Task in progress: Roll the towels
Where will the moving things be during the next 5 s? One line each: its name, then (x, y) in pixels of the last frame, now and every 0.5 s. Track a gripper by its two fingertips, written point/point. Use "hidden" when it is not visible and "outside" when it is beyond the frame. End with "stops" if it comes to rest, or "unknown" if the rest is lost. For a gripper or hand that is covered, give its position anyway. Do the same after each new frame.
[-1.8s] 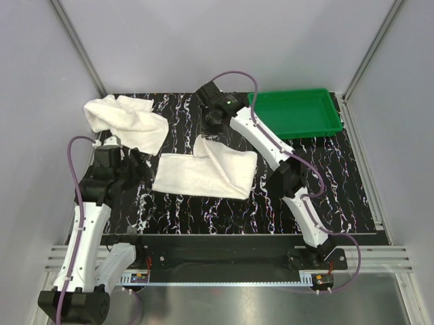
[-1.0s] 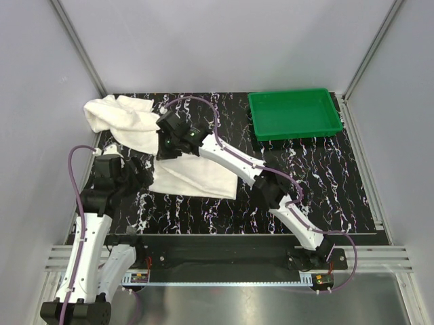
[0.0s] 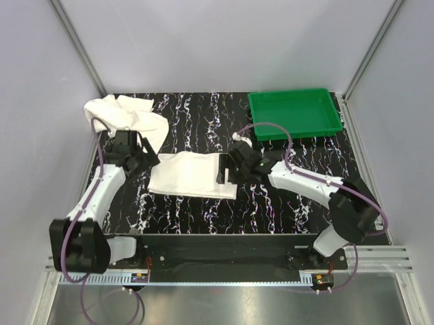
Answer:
robot's left gripper: (139, 172)/(157, 162) (150, 161)/(166, 152) (158, 151)/(173, 141) (153, 160)/(167, 150) (167, 161)/(173, 156) (158, 155)/(165, 151) (147, 165)/(162, 155) (211, 180)/(229, 182) (227, 190)/(245, 194) (228, 193)/(241, 197) (236, 195)/(236, 195)
robot's right gripper: (218, 180)/(236, 180) (220, 191)/(238, 192) (227, 195)/(244, 196) (229, 196)/(245, 197) (230, 197)/(246, 198) (229, 196)/(245, 198) (240, 197)/(256, 200) (264, 185)/(279, 193) (275, 192)/(290, 200) stops

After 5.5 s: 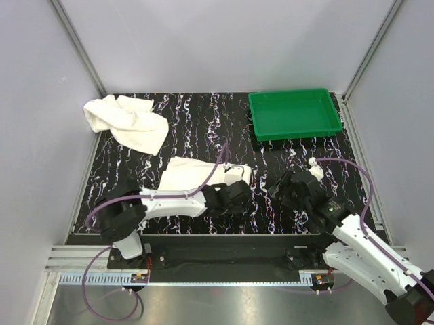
folded white towel: (203, 183) (202, 184) (199, 184) (196, 183) (195, 183) (194, 183) (192, 183) (190, 183) (189, 183) (191, 181) (198, 187)
robot's left gripper: (238, 204)/(238, 204) (225, 207)/(225, 207) (219, 207)/(219, 207) (214, 209)/(214, 209) (212, 208)/(212, 208) (211, 209)/(211, 209) (208, 209)/(208, 209) (208, 208)/(208, 208) (208, 208)/(208, 208) (202, 212)/(206, 207) (209, 204)/(219, 204)
robot's right gripper: (270, 190)/(285, 198) (257, 188)/(271, 195) (239, 185)/(246, 188) (229, 176)/(235, 178) (224, 170)/(229, 171) (226, 130)/(240, 131) (234, 189)/(244, 191) (220, 193)/(228, 194) (215, 194)/(217, 194) (219, 187)/(221, 187) (230, 196)/(232, 196)

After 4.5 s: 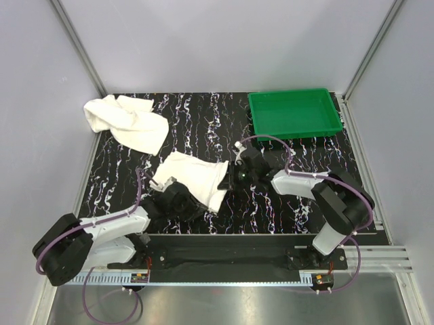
folded white towel: (191, 181) (198, 187) (200, 188) (202, 189) (204, 189) (207, 191) (205, 193) (203, 194) (200, 195) (201, 195) (204, 196)
robot's left gripper: (202, 212)/(206, 207) (209, 204)/(219, 204) (224, 208)/(237, 212) (222, 210)/(232, 214) (226, 211)/(226, 211) (227, 215)/(227, 215) (222, 216)/(222, 216) (219, 219)/(219, 219) stops
robot's right gripper: (219, 187)/(221, 187) (230, 196)/(232, 196) (233, 198)/(235, 198) (233, 198)/(235, 198) (234, 198)/(240, 197) (250, 167)/(267, 168) (249, 177)/(264, 179) (236, 202)/(245, 204) (225, 201)/(236, 204) (223, 200)/(231, 203) (226, 203)/(228, 204)

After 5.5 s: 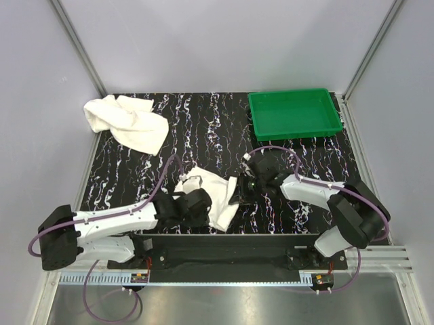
folded white towel: (207, 198) (209, 198) (209, 198) (209, 198) (210, 199) (211, 203) (207, 204) (202, 205) (199, 205) (198, 206) (215, 200)
robot's left gripper: (200, 220)/(208, 219) (228, 217)/(238, 223) (221, 217)/(233, 225) (226, 223)/(228, 224) (221, 224)/(223, 225) (224, 226)/(226, 227) (220, 228)/(222, 227) (216, 226)/(217, 225) (217, 223)/(218, 222) (215, 225)/(218, 222) (198, 219)/(208, 217)
robot's right gripper: (230, 203)/(233, 203) (233, 206)/(236, 207) (233, 207)/(237, 207) (233, 207)/(237, 208) (234, 204)/(249, 206) (250, 170)/(271, 174) (244, 191)/(260, 197) (225, 208)/(240, 212) (215, 203)/(225, 206) (214, 205)/(218, 206) (232, 199)/(236, 200)

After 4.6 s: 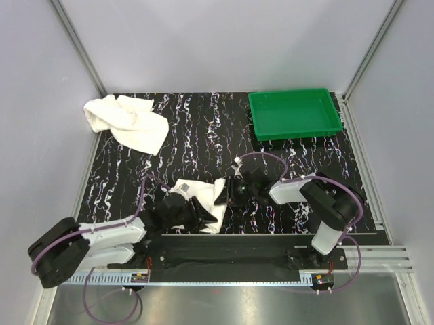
folded white towel: (199, 205) (222, 198) (226, 200) (227, 201) (227, 201) (227, 201) (232, 202) (232, 202) (226, 200) (222, 200) (220, 200)
robot's left gripper: (211, 224)/(216, 219) (203, 214)/(213, 214) (231, 215)/(242, 222) (240, 222)/(251, 231) (236, 221)/(247, 229) (240, 224)/(241, 225) (237, 226)/(238, 226) (236, 225)/(237, 226) (229, 221)/(230, 221) (226, 220)/(226, 220) (224, 220)/(225, 219)
robot's right gripper: (215, 203)/(219, 204) (240, 201)/(245, 202) (248, 206)/(254, 206) (248, 206)/(254, 206) (247, 206)/(253, 206) (245, 206)/(257, 207) (255, 190)/(276, 194) (262, 169)/(284, 176) (254, 191)/(272, 197) (243, 198)/(256, 204) (235, 200)/(247, 205)

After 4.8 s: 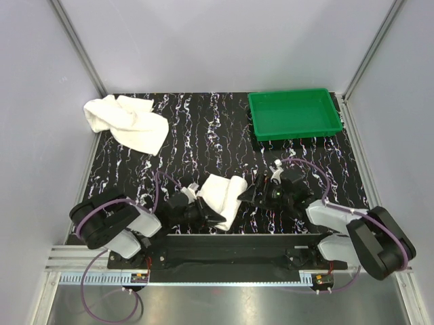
folded white towel: (221, 200) (219, 200) (219, 200) (226, 200) (233, 201) (235, 202) (235, 202) (235, 202) (237, 203) (239, 202) (229, 198)
robot's left gripper: (225, 220)/(225, 219) (223, 219)/(223, 219) (223, 220)/(224, 218) (221, 221)/(225, 217) (226, 215)/(234, 216) (235, 219)/(248, 227) (235, 217)/(250, 230) (239, 220)/(243, 223) (236, 221)/(240, 224) (230, 222)/(234, 224) (222, 215)/(225, 216)
robot's right gripper: (239, 197)/(251, 203) (226, 201)/(234, 203) (228, 202)/(232, 203) (238, 203)/(242, 204) (245, 203)/(250, 204) (246, 204)/(251, 205) (246, 204)/(251, 205) (247, 204)/(252, 205) (247, 203)/(264, 205) (269, 164)/(289, 169) (263, 186)/(281, 191)

